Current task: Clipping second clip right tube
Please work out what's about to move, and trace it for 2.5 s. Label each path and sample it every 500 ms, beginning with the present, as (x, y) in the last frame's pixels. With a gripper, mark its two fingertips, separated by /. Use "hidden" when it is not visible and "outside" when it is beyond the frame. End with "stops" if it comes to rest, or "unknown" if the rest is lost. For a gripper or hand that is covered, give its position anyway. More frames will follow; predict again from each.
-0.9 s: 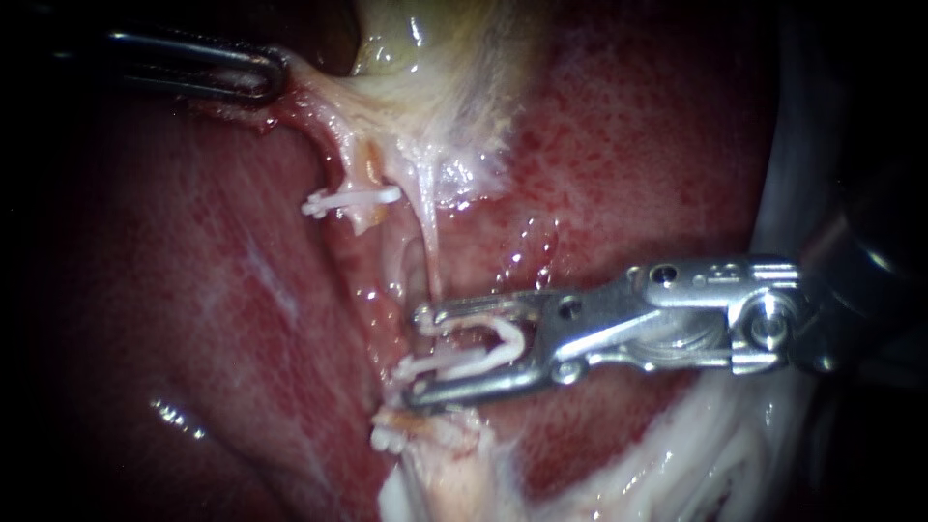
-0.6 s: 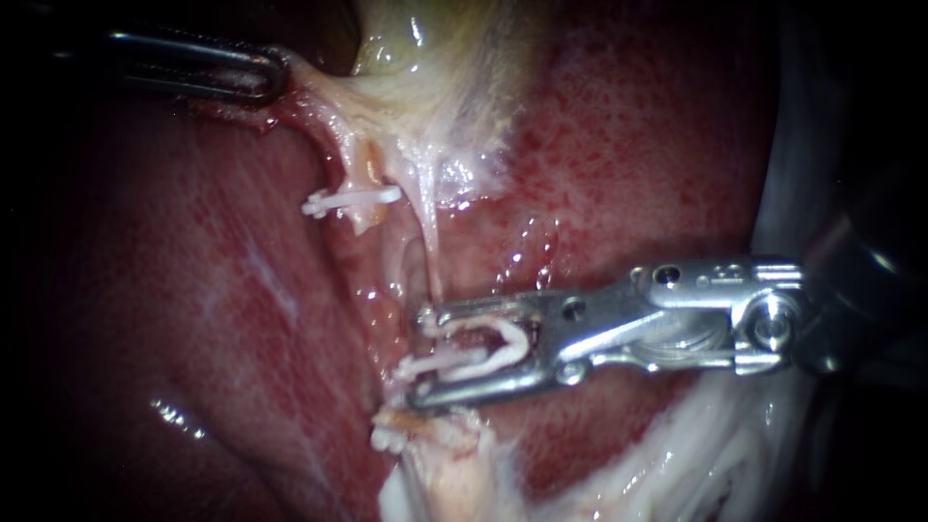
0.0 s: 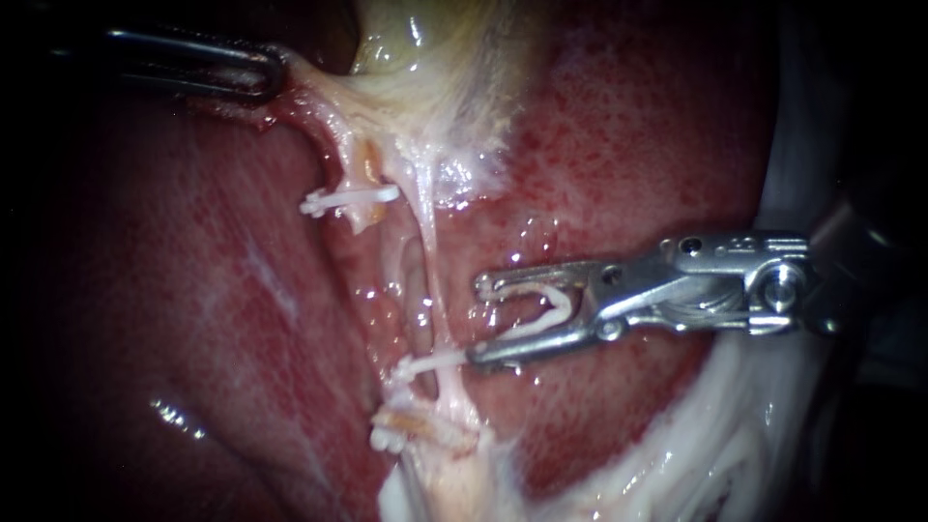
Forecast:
white surgical clip: (523, 313) (506, 318) (445, 345) (440, 360) (434, 368) (429, 368)
right gripper: (478, 284)/(468, 357) (465, 293)/(458, 355) (406, 320)/(396, 387) (392, 338)/(391, 403) (379, 357)/(384, 406) (374, 371)/(377, 394)

